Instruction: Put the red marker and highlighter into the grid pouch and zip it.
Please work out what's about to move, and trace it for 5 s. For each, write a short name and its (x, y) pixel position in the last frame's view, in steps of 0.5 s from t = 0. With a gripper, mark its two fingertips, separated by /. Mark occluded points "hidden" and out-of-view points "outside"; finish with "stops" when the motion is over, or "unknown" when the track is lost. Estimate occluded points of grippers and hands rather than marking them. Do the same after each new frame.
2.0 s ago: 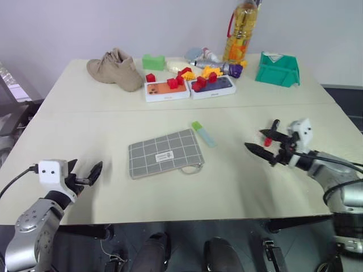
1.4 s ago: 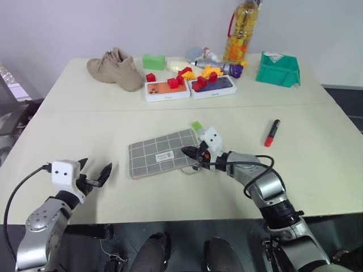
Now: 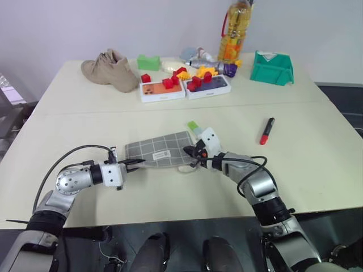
gray grid zipper pouch: (161, 151) (160, 135) (162, 129) (168, 129) (174, 129) (172, 125) (153, 123) (153, 122) (157, 121) (163, 124) (174, 135)
green-capped highlighter: (202, 134) (202, 134) (202, 134) (202, 134) hidden (202, 134) (202, 133) (200, 129) (197, 120) (196, 126) (196, 140)
left gripper: (145, 160)/(141, 167) (143, 147)/(144, 151) (144, 142)/(147, 145) (150, 143)/(153, 146) (157, 141)/(159, 144) (154, 136)/(156, 140) (138, 135)/(140, 139) (138, 134)/(140, 138) (141, 134)/(143, 138) (146, 136)/(148, 140) (159, 147)/(159, 152)
right gripper: (183, 149)/(185, 147) (196, 134)/(208, 124) (193, 130)/(205, 119) (184, 130)/(191, 125) (166, 144)/(169, 142) (161, 152)/(166, 146) (195, 138)/(207, 128) (201, 136)/(208, 130) (200, 130)/(207, 121) (198, 135)/(205, 126) (198, 147)/(204, 137)

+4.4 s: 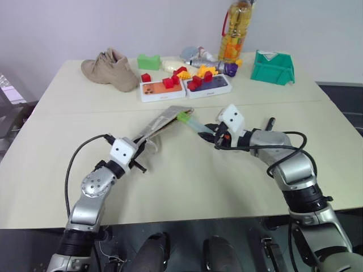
gray grid zipper pouch: (162, 122) (172, 132) (182, 145) (181, 138) (179, 134) (178, 131) (179, 132) (186, 136) (196, 137) (202, 127) (208, 121)
green-capped highlighter: (196, 125) (196, 135) (196, 152) hidden hidden hidden hidden hidden hidden hidden hidden
red and black marker: (269, 132) (269, 132) (269, 132) hidden hidden (261, 121) (218, 140) (212, 143) (202, 142) (202, 130) (205, 123)
left gripper: (145, 135)/(147, 139) (155, 143)/(156, 148) (171, 157)/(169, 162) (166, 147)/(166, 151) (165, 144)/(166, 148) (165, 142)/(166, 147) (165, 142)/(166, 146) (172, 145)/(172, 150) (182, 148)/(181, 153) (183, 138)/(184, 141) (186, 129)/(189, 132)
right gripper: (197, 133)/(205, 125) (198, 143)/(204, 134) (203, 156)/(208, 143) (224, 141)/(231, 122) (250, 136)/(256, 127) (257, 126)/(264, 120) (219, 144)/(222, 137) (215, 146)/(217, 141) (202, 145)/(205, 133) (198, 143)/(206, 122) (195, 147)/(203, 134)

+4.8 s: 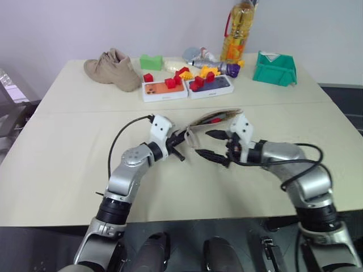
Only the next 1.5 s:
gray grid zipper pouch: (207, 121) (208, 122) (202, 125) (193, 130)
left gripper: (185, 129)/(188, 131) (188, 130)/(190, 133) (181, 134)/(183, 136) (171, 141)/(174, 143)
right gripper: (195, 150)/(205, 133) (195, 142)/(200, 135) (218, 131)/(220, 128) (238, 129)/(240, 126)

